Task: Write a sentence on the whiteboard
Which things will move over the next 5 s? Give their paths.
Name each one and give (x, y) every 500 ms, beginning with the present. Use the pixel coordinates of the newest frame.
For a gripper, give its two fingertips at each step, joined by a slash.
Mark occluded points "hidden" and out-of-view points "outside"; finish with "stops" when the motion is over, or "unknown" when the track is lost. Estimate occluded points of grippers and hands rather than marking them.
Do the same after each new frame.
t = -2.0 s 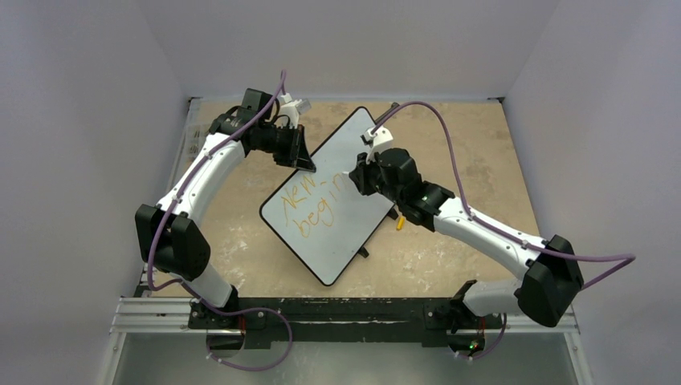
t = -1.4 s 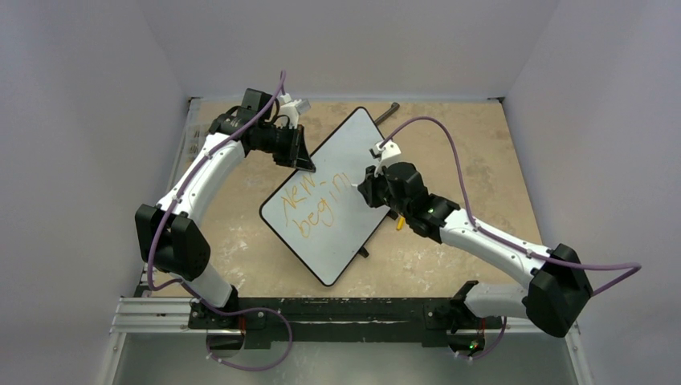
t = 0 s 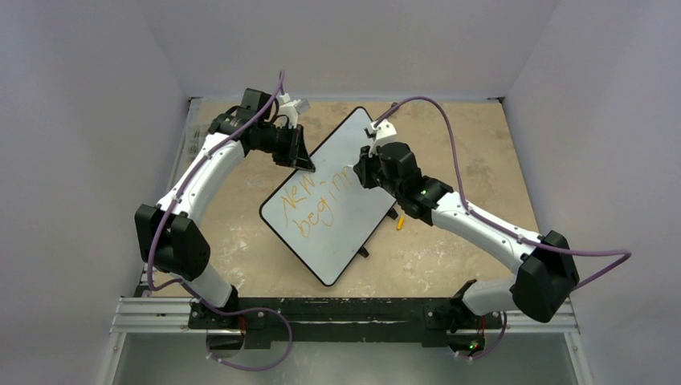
white marker with orange ink: (356, 168) (360, 176) (363, 181) (363, 175) (360, 164) (364, 169) (367, 176) (360, 163) (356, 156) (364, 155) (363, 159)
robot's right gripper: (356, 167)/(358, 166) (360, 174)/(362, 174) (363, 180)/(365, 180) (363, 174)/(365, 174) (360, 162)/(362, 162) (364, 168)/(366, 167) (368, 177)/(370, 176) (359, 155)/(361, 155) (356, 155)/(358, 155) (365, 154)/(367, 153) (363, 159)/(365, 159)

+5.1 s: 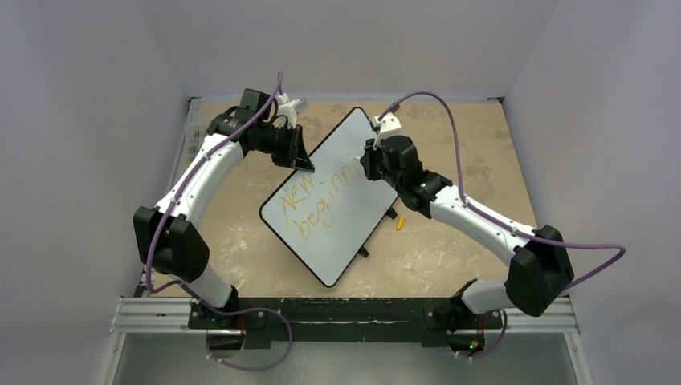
white marker with orange ink: (363, 160) (367, 166) (363, 156) (370, 153) (371, 159) (379, 145) (376, 141) (372, 143) (374, 148) (373, 141) (372, 140)
robot's right gripper: (363, 159)/(365, 159) (367, 166)/(369, 165) (363, 157)/(365, 156) (369, 152)/(371, 152) (371, 160)/(373, 159) (380, 143)/(382, 142) (376, 142)/(378, 142) (370, 141)/(372, 141) (373, 149)/(375, 149) (373, 140)/(375, 140) (371, 139)/(373, 139)

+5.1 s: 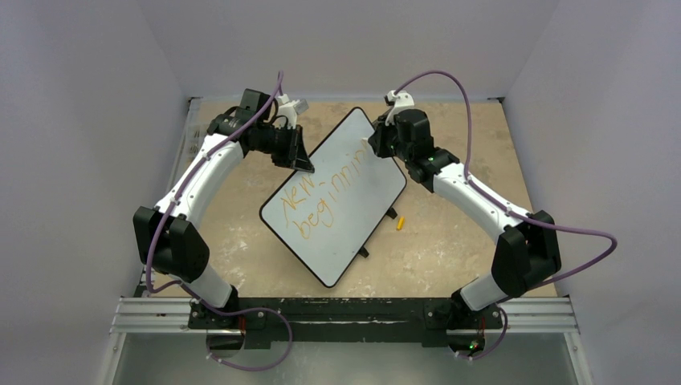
white marker with orange ink: (371, 140) (376, 150) (381, 163) (383, 163) (384, 151) (385, 139) (383, 137) (380, 136) (381, 140) (385, 145) (385, 149)
robot's right gripper: (371, 140)/(373, 139) (375, 146)/(377, 146) (382, 166)/(384, 166) (379, 163)/(381, 163) (378, 154)/(380, 153) (385, 139)/(387, 139) (382, 134)/(384, 134) (379, 135)/(380, 135) (379, 143)/(381, 143) (384, 145)/(386, 145) (384, 151)/(386, 151)

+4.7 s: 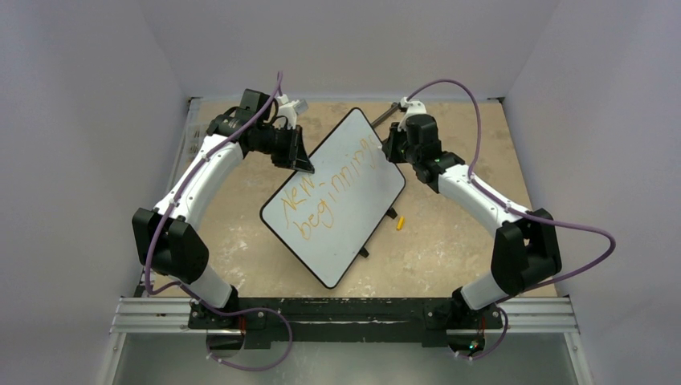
white marker with orange ink: (385, 148) (385, 150) (387, 149) (392, 152) (387, 173) (362, 203) (347, 230) (334, 253) (332, 258) (336, 251) (337, 244)
robot's right gripper: (385, 148)/(386, 148) (383, 151)/(385, 151) (387, 148)/(389, 148) (392, 152)/(394, 152) (387, 171)/(388, 171) (359, 204)/(361, 203) (344, 227)/(345, 226) (332, 252)/(333, 250) (330, 257)/(331, 255) (335, 249)/(336, 247) (338, 241)/(340, 240)

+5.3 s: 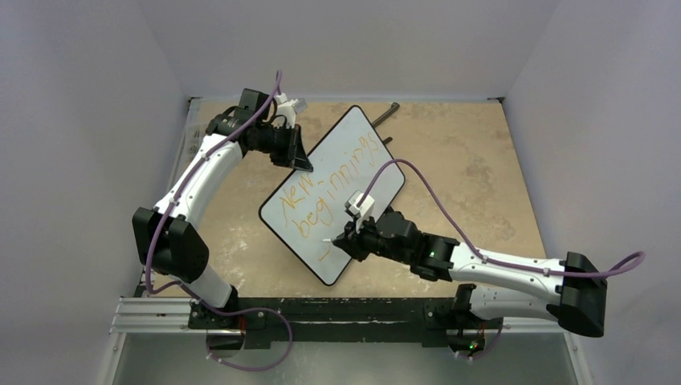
white marker with orange ink: (335, 241) (334, 247) (336, 255) (341, 263) (345, 259) (344, 246) (346, 241) (345, 243) (346, 243) stops
robot's right gripper: (335, 240)/(336, 238) (332, 243)/(334, 242) (334, 250)/(335, 248) (340, 263)/(341, 262) (344, 257)/(346, 256) (344, 242)/(345, 240) (344, 239)/(346, 238) (344, 241)/(345, 240) (345, 245)/(347, 244) (350, 246)/(352, 245) (349, 236)/(351, 235)

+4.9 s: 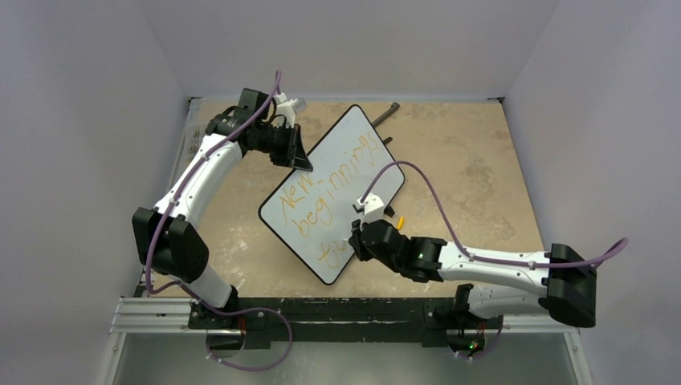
white marker with orange ink: (351, 240) (346, 235) (343, 237) (342, 238) (346, 238) (350, 238) (354, 237) (358, 227) (359, 222) (357, 226) (355, 229)
robot's right gripper: (351, 238)/(353, 238) (345, 233)/(347, 232) (340, 236)/(342, 235) (341, 236)/(343, 235) (344, 235)/(346, 234) (353, 241)/(354, 240) (354, 234)/(356, 233) (360, 223)/(362, 222) (358, 220)/(360, 220) (356, 221)/(358, 221) (353, 229)/(355, 228)

